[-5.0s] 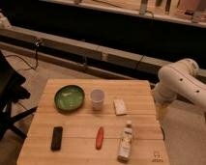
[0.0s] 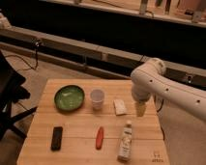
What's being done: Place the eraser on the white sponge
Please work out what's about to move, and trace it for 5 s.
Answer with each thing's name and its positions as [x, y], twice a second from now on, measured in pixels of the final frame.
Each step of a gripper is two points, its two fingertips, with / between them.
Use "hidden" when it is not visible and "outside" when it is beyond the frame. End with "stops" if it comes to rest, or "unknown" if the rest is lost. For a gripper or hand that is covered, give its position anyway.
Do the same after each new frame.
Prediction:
robot gripper: [133, 88]/[140, 117] [128, 88]/[137, 116] [123, 88]/[133, 115] [118, 89]/[130, 114] [114, 89]/[126, 114] [109, 89]/[123, 113] [104, 89]/[119, 112] [100, 89]/[116, 112] [95, 89]/[112, 111] [77, 97]/[99, 114] [55, 107]/[84, 119]

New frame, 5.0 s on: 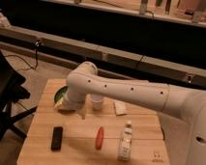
robot gripper: [55, 107]/[84, 119] [54, 109]/[83, 120] [54, 111]/[82, 121] [53, 113]/[81, 123] [53, 115]/[80, 124] [52, 117]/[79, 125] [51, 118]/[78, 126] [51, 120]/[77, 127] [50, 122]/[76, 128] [50, 124]/[75, 129] [49, 126]/[74, 131]

